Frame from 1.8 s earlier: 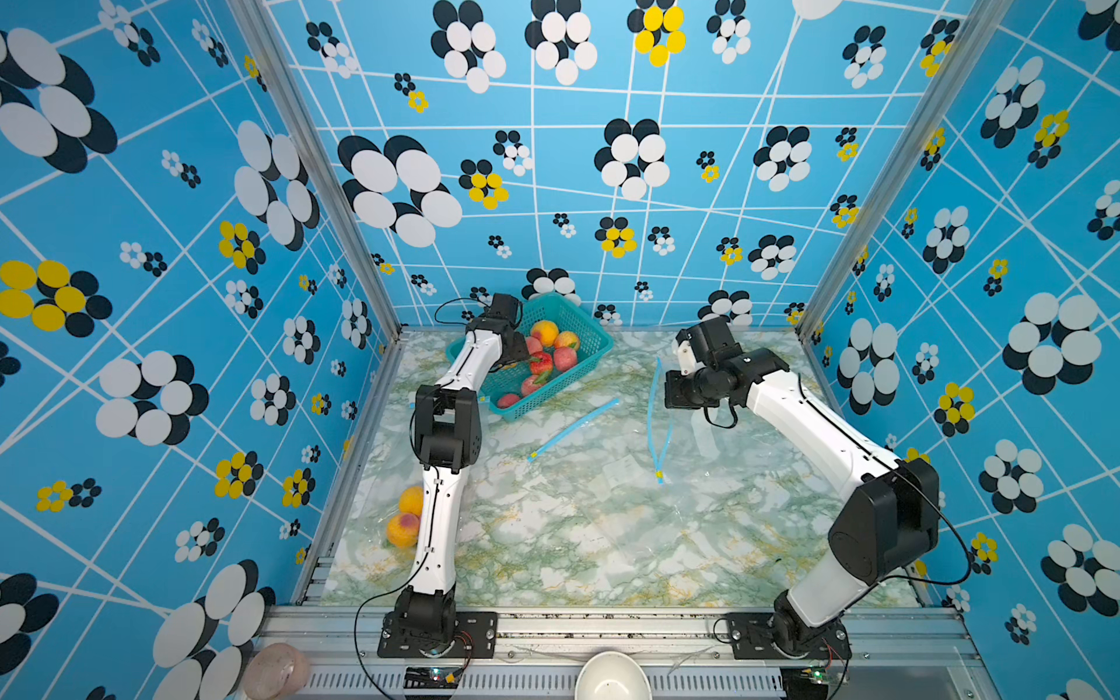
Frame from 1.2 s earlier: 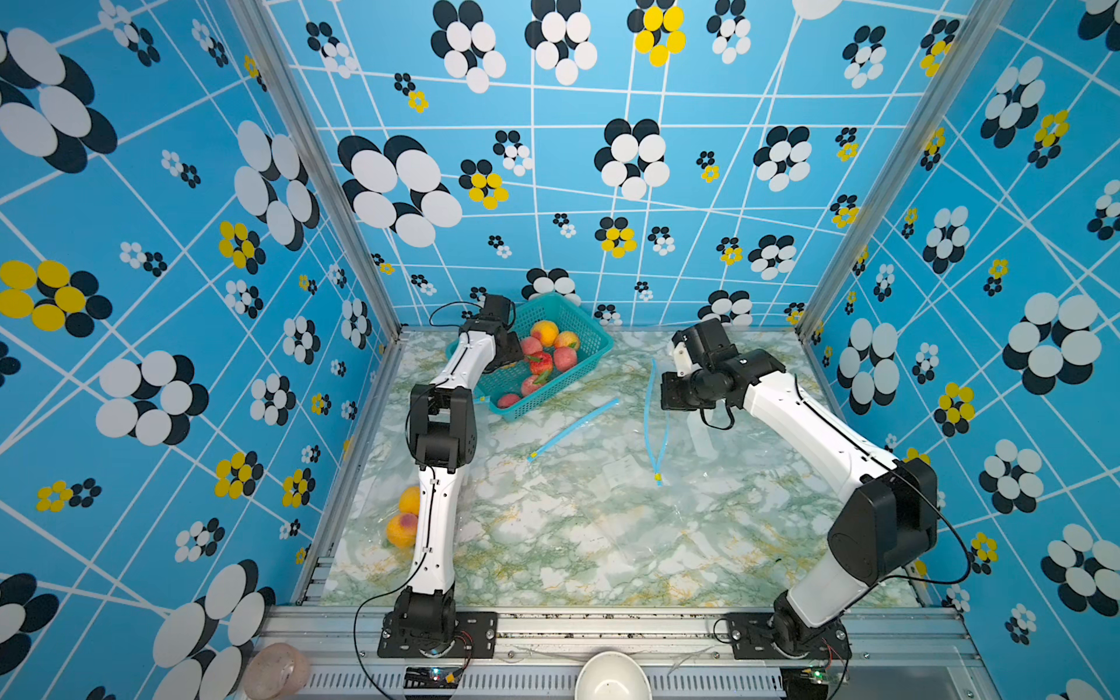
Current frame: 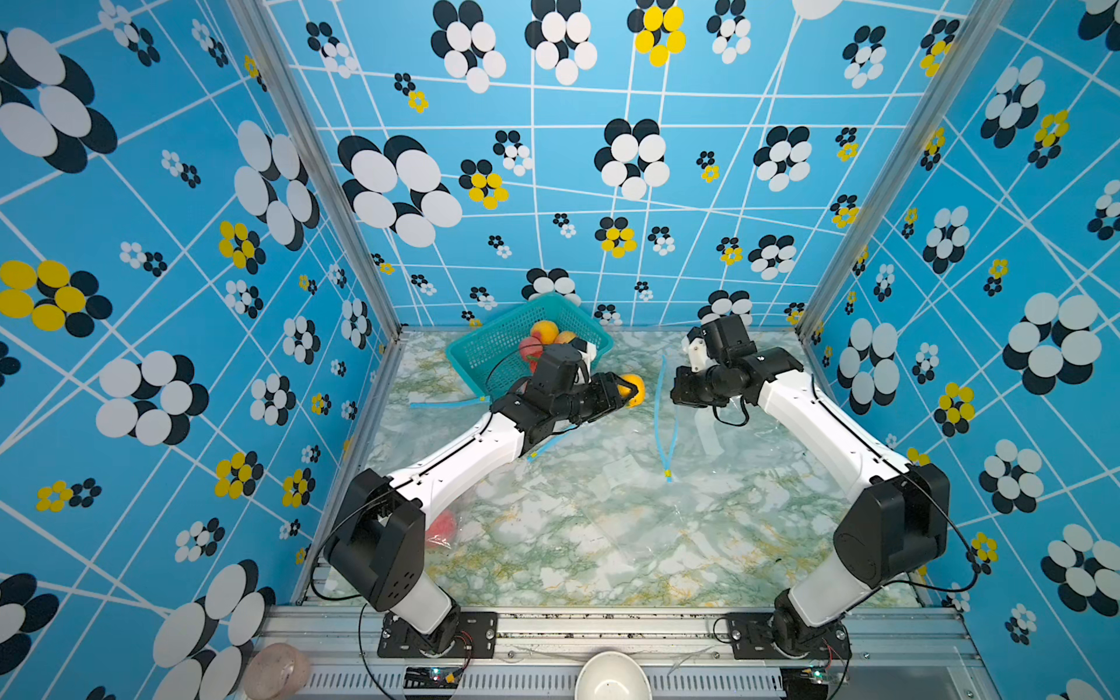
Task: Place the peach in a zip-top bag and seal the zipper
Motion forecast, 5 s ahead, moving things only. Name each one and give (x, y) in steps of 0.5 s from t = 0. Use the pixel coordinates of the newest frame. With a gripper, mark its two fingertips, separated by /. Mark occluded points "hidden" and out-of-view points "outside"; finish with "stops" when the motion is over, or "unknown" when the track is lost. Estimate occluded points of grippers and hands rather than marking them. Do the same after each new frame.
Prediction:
clear zip-top bag with blue zipper: (723, 422) (719, 423) (712, 420) (703, 425) stops
yellow-orange peach: (630, 390) (633, 399) (646, 399) (643, 412) (650, 424) (679, 427) stops
pink peach: hidden (530, 385) (530, 385) (530, 385) (530, 385) (530, 385) hidden (530, 385) (530, 384) (529, 382) (527, 352)
left gripper: (627, 380)/(633, 395) (630, 389)/(639, 404) (642, 390)/(649, 406) (643, 400)/(649, 419) (645, 407)/(651, 429) (627, 391)/(631, 415) (571, 357)/(578, 379) (527, 357)/(544, 364) (522, 374)/(545, 369) (519, 382)/(543, 375) (524, 340)/(538, 347)
right gripper: (670, 394)/(670, 399) (667, 394)/(667, 399) (660, 389)/(660, 394) (652, 392)/(654, 398) stops

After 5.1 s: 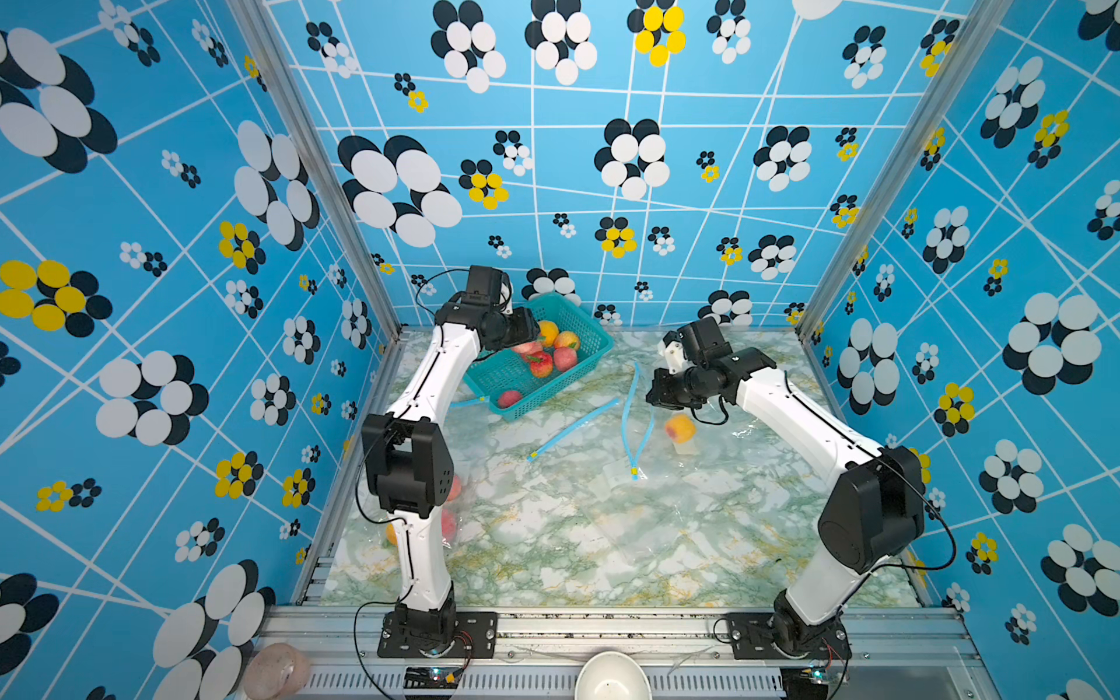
pink peach: (527, 345) (613, 401) (625, 427) (623, 428) (632, 432) (651, 435) stops
left gripper: (525, 329)/(537, 339) (619, 381)/(628, 392) (633, 408)/(639, 420) (633, 408)/(638, 424) (633, 405)/(636, 426) (626, 391)/(629, 414) (593, 364)/(596, 387) (549, 347)/(558, 365) (538, 355)/(553, 364) (530, 367)/(553, 362) (529, 369)/(553, 364)

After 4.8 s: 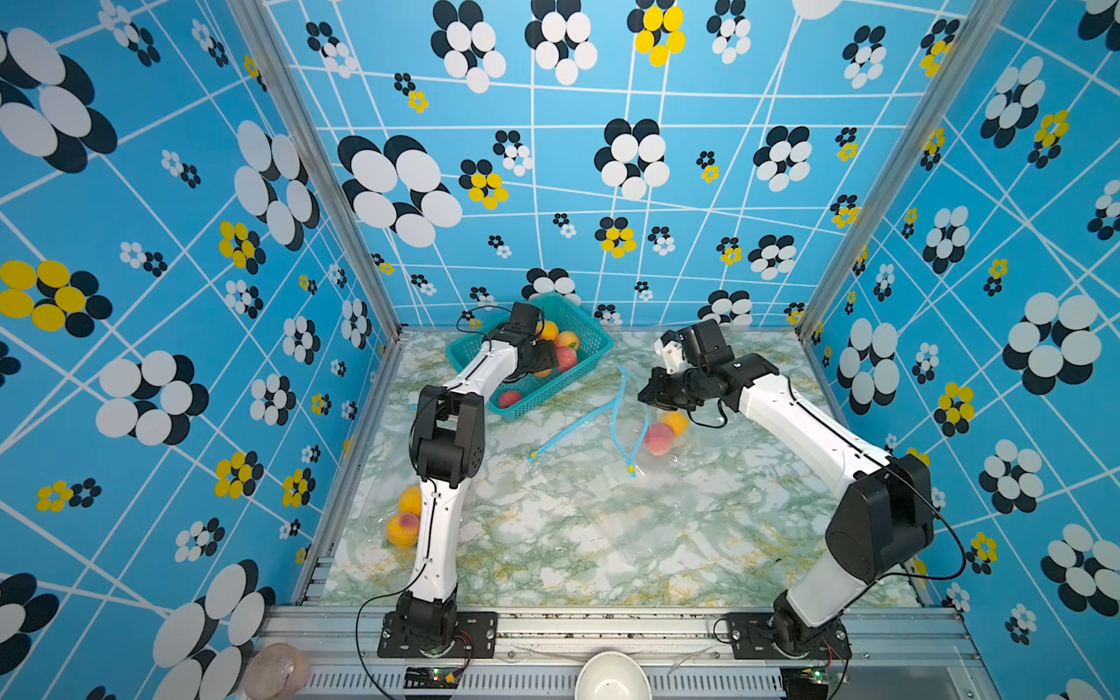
red-orange peach: (541, 366) (538, 364) (558, 366) (593, 368) (621, 394) (625, 418) (628, 425) stops
left gripper: (530, 369)/(555, 364) (527, 368)/(551, 363) (549, 365)/(568, 367) (589, 360)/(600, 375) (622, 386)/(628, 403) (630, 408)/(635, 427) (634, 406)/(639, 429) (631, 396)/(634, 417) (622, 399)/(624, 422) (566, 360)/(572, 381) (536, 364)/(549, 376)

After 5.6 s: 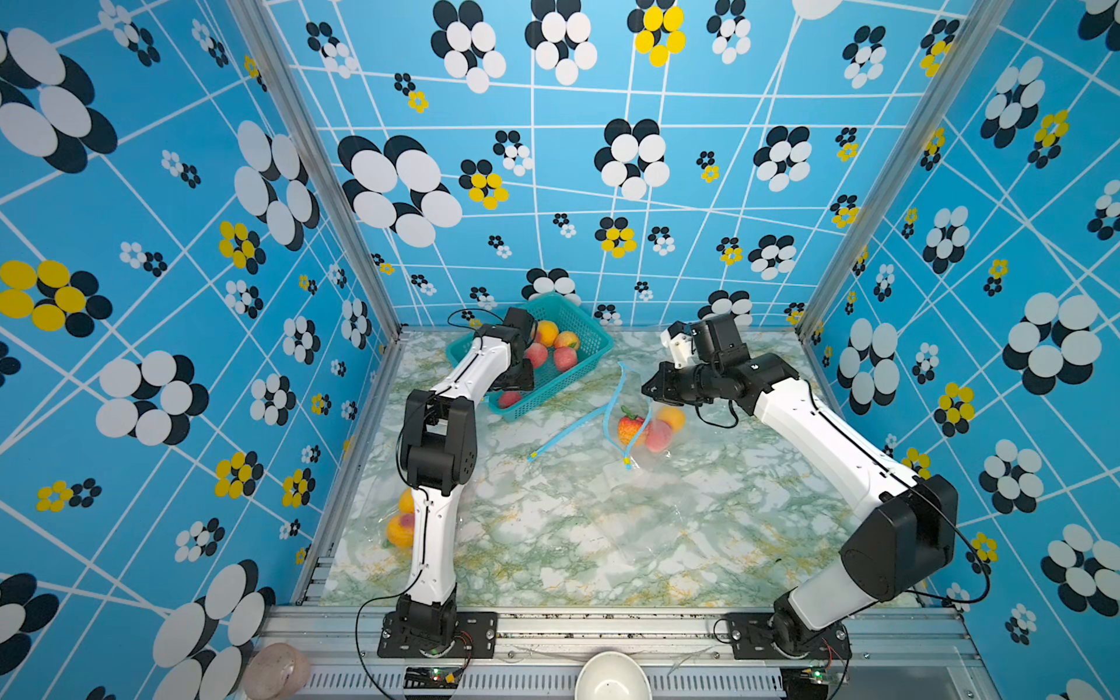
yellow-orange peach: (670, 418) (672, 420) (672, 420) (672, 419) (672, 419) (672, 418) (670, 415) (667, 420) (671, 422) (679, 420) (695, 421)
pinkish-red peach: (509, 401) (509, 401) (510, 403) (515, 395) (531, 373) (576, 376) (620, 403) (624, 404) (629, 402) (637, 400) (657, 399)
left gripper: (511, 385)/(532, 383) (511, 392)/(534, 388) (510, 398)/(533, 392) (504, 388)/(528, 383) (527, 359)/(543, 360) (580, 355)/(589, 363) (627, 380)/(636, 389) (629, 381)/(638, 390) (632, 377)/(639, 389) (638, 372)/(642, 387) (626, 374)/(628, 394)
right gripper: (641, 387)/(642, 392) (641, 389)/(642, 394) (641, 389)/(642, 394) (640, 388)/(642, 393) (640, 388)/(641, 393) (641, 385)/(643, 390) (641, 380)/(643, 386) (637, 381)/(639, 387) (640, 379)/(642, 384) (648, 375)/(649, 381) (665, 369)/(665, 374)

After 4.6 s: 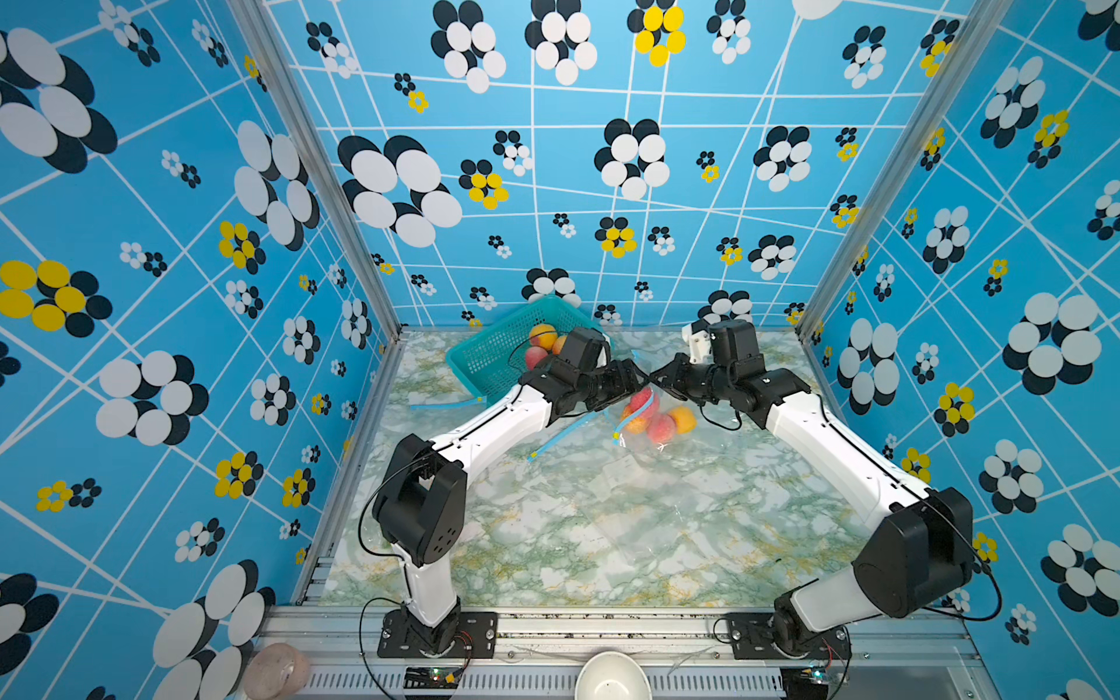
clear zip-top bag with blue zipper: (683, 408) (693, 402) (695, 401) (697, 404) (694, 403) (673, 393) (651, 396) stops
yellow-orange peach: (681, 420) (698, 422) (703, 418) (721, 437) (715, 444) (663, 445) (643, 421) (647, 424) (651, 427) stops
pink peach: (660, 427) (677, 427) (683, 420) (697, 427) (694, 430) (659, 426) (620, 437) (623, 434) stops
red-orange peach: (637, 420) (651, 416) (656, 411) (670, 415) (677, 411) (659, 403) (602, 437) (603, 428) (604, 418) (608, 413) (611, 412)
pinkish-red peach: (639, 399) (661, 399) (681, 394) (709, 411) (707, 419) (668, 425) (620, 414) (625, 410) (630, 406) stops
flat clear zip-top bag: (604, 473) (604, 473) (604, 473) (604, 473) (603, 473) (594, 474) (570, 481) stops
left gripper: (639, 371)/(642, 387) (623, 374)/(625, 395) (632, 416)/(632, 434) (637, 415)/(637, 425) (642, 404)/(642, 409) (656, 362)/(657, 367) (660, 374)/(660, 379) (650, 373)/(650, 378) (641, 371)/(641, 376) (650, 360)/(650, 365) (655, 358)/(655, 363)
right gripper: (649, 374)/(651, 380) (669, 367)/(669, 373) (672, 359)/(672, 364) (675, 357)/(675, 362) (680, 351)/(680, 356) (703, 336)/(703, 341) (712, 344)/(713, 351) (692, 357)/(694, 364) (672, 371)/(674, 376) stops

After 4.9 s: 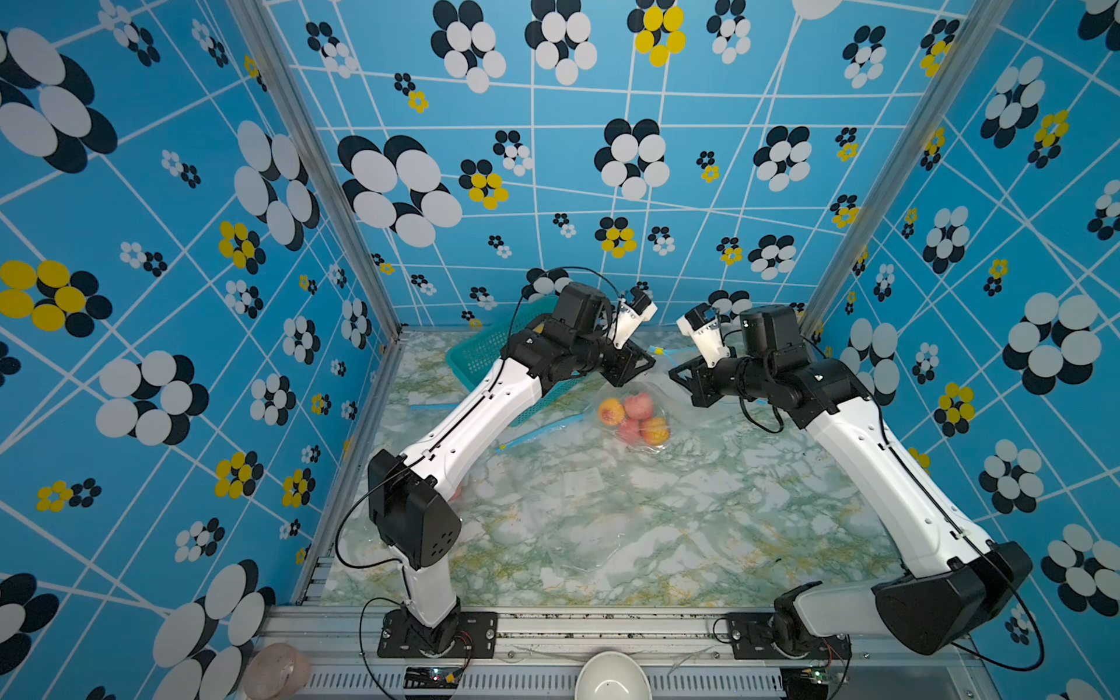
left gripper: (655, 359)/(655, 364) (655, 353)/(655, 359) (656, 353)/(656, 359) (655, 353)/(655, 359) (655, 353)/(655, 359) (655, 353)/(655, 359) (658, 352)/(658, 357) (655, 352)/(655, 357) (651, 348)/(651, 353) (643, 344)/(643, 349) (639, 341)/(639, 346)
right gripper: (669, 371)/(670, 376) (674, 364)/(674, 373) (676, 329)/(671, 342) (664, 338)/(659, 350) (661, 344)/(658, 355) (660, 350)/(660, 355) (667, 353)/(667, 359) (667, 355)/(667, 360) (675, 355)/(675, 360) (689, 360)/(689, 366) (698, 362)/(698, 367)

